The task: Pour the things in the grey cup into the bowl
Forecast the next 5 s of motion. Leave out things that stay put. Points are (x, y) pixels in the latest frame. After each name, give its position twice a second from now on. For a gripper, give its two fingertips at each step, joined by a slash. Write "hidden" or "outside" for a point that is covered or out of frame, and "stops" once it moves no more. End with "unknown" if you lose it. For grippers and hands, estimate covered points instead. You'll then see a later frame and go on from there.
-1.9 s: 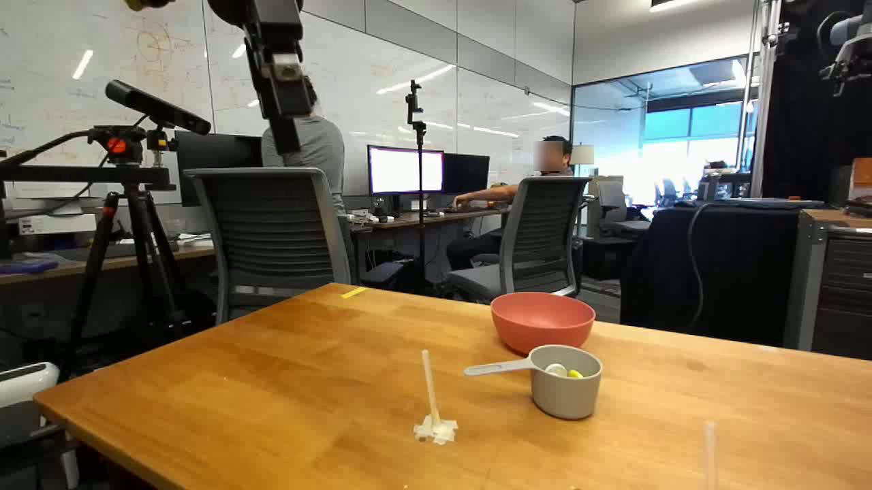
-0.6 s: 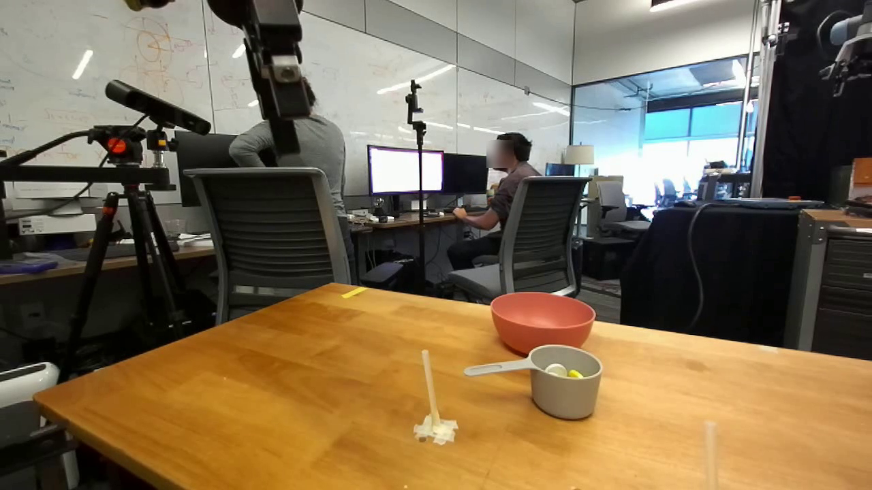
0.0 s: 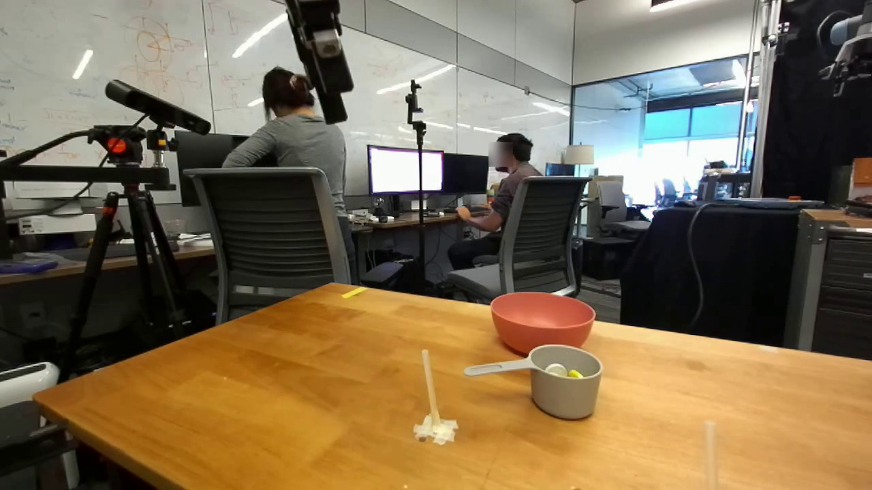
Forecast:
gripper: (344, 91)/(339, 121) (382, 95)/(381, 123) (382, 94)/(381, 122) (382, 94)/(382, 122) (382, 94)/(382, 122) (382, 94)/(382, 122) (382, 94)/(382, 122) (382, 94)/(382, 122) (389, 95)/(387, 120) (437, 73)/(423, 97) (471, 106)/(446, 121)

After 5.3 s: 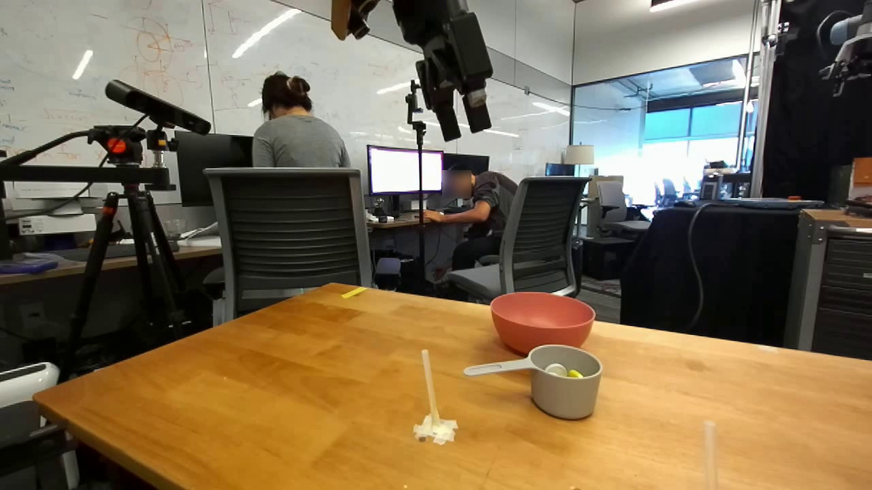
gripper: (484, 131)/(456, 140) (499, 176)/(469, 177) (508, 217)/(478, 212) (510, 249)/(480, 238) (518, 282)/(487, 266) (504, 319)/(474, 299) (501, 354)/(471, 329) (507, 386)/(475, 357) (505, 393)/(477, 366) (501, 388)/(488, 375) (501, 385)/(494, 377)

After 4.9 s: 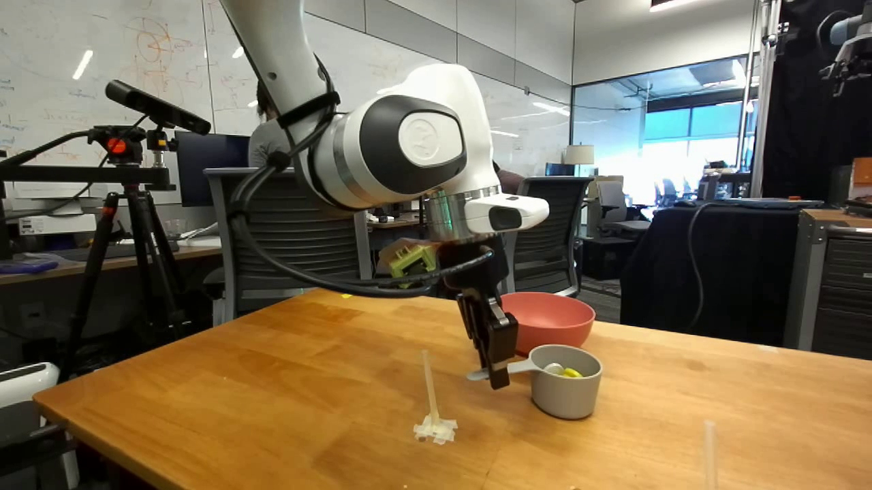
grey measuring cup: (560, 380) (577, 377) (607, 356) (618, 328) (603, 302) (588, 278) (579, 279) (589, 278) (602, 276) stops
small yellow and white pieces: (563, 373) (580, 369) (609, 347) (627, 331) hidden hidden hidden hidden hidden hidden hidden
gripper: (500, 385)/(493, 377) (511, 383)/(504, 375) (544, 369)/(536, 362) (564, 321)/(554, 317) (548, 286)/(539, 285) (531, 278)/(524, 279) (523, 275)/(516, 277) (524, 276)/(517, 280) (545, 272)/(539, 278) (553, 279)/(547, 286) (543, 276)/(538, 284)

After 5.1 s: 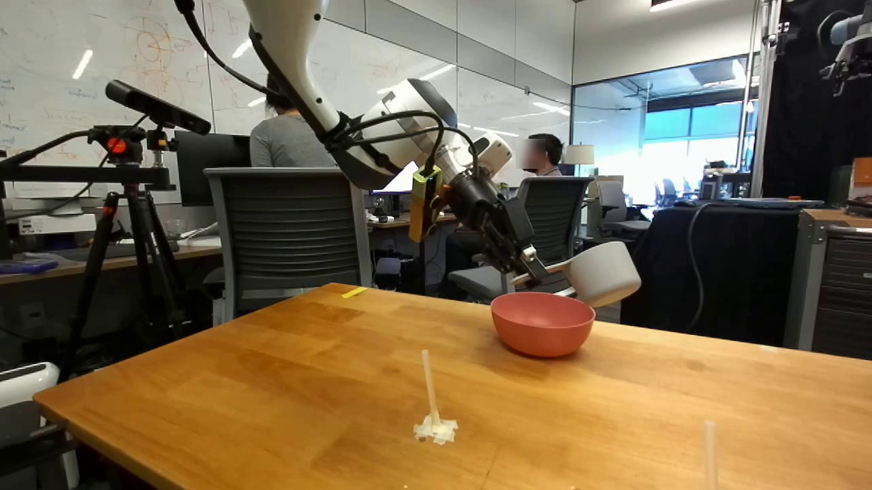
grey measuring cup: (598, 274) (600, 270) (596, 269) (589, 271) (587, 269) (590, 264) (588, 266) (579, 279) (581, 283) (587, 279) (590, 275)

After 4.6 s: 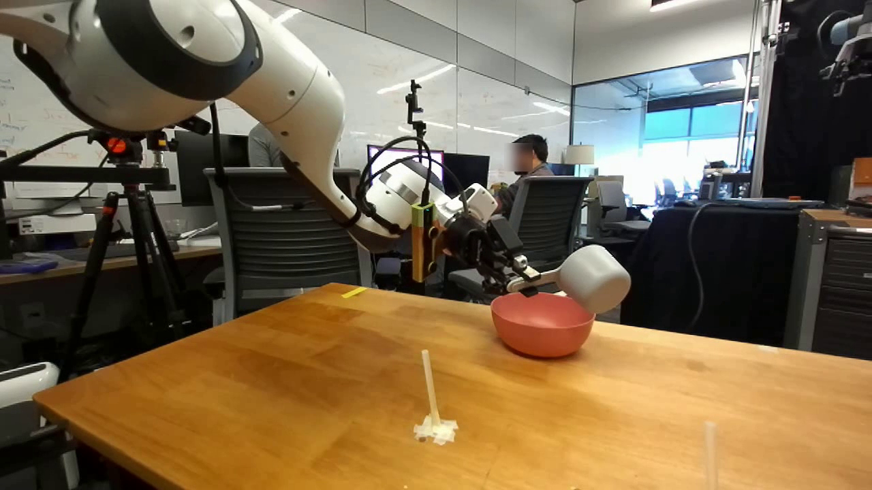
grey measuring cup: (589, 278) (590, 274) (592, 264) (595, 253) (597, 243) (596, 235) (594, 231) (589, 228) (587, 221) (585, 215) (581, 203)
gripper: (537, 277)/(535, 289) (538, 275)/(537, 287) (544, 256)/(545, 270) (546, 252)/(547, 265) (543, 248)/(545, 263) (544, 239)/(546, 254) (541, 240)/(544, 254) (537, 237)/(540, 251) (536, 231)/(540, 246) (533, 229)/(537, 243) (531, 211)/(536, 224)

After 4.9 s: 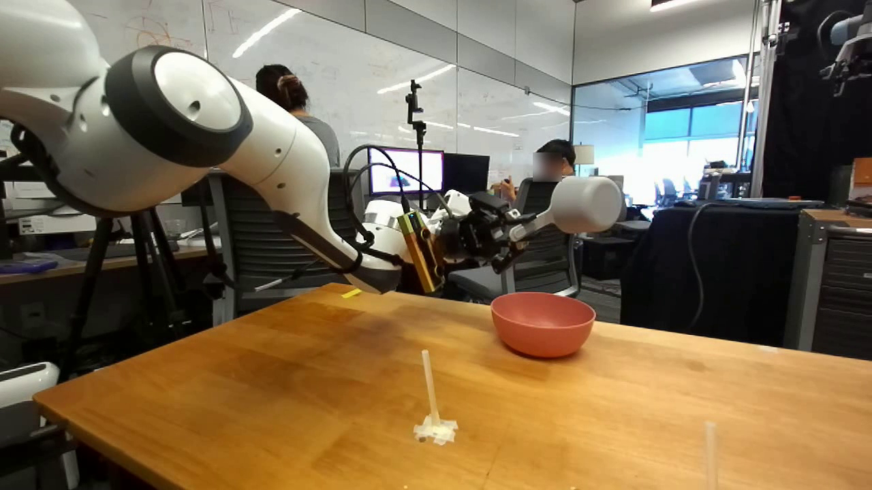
grey measuring cup: (582, 206) (578, 195) (577, 187) (580, 182) (580, 177) (580, 174) (579, 172) (582, 184) (600, 214) (631, 227) (652, 250)
small yellow and white pieces: hidden hidden (543, 306) (535, 323) stops
gripper: (532, 216)/(537, 230) (528, 204)/(534, 217) (531, 197)/(536, 211) (534, 192)/(540, 206) (536, 185)/(542, 199) (536, 181)/(542, 194) (535, 180)/(542, 193) (536, 182)/(543, 195) (549, 223)/(551, 237) (587, 217)/(585, 231) (599, 247)/(593, 257)

